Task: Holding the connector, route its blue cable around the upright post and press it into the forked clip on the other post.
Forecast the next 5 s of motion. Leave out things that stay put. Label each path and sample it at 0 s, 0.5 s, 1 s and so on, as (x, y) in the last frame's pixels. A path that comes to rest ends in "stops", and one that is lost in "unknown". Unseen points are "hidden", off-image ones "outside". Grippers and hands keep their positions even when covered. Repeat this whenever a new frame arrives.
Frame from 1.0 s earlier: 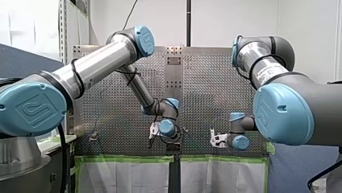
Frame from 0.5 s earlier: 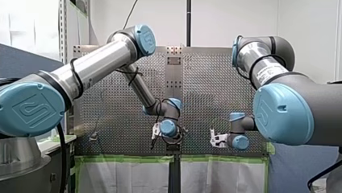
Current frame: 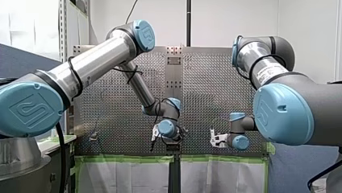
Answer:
robot's left gripper: (179, 136) (180, 133) (182, 133) (182, 133) (180, 131) (178, 121) (174, 119) (170, 115) (165, 111) (158, 107) (153, 98)

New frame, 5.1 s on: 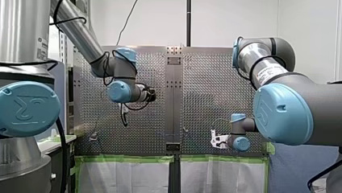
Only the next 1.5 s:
thin blue cable with connector: (151, 133) (151, 131) (153, 125) (154, 122)
robot's left gripper: (153, 95) (150, 92) (145, 96) (145, 96)
robot's right gripper: (221, 139) (221, 139) (226, 133) (230, 124)

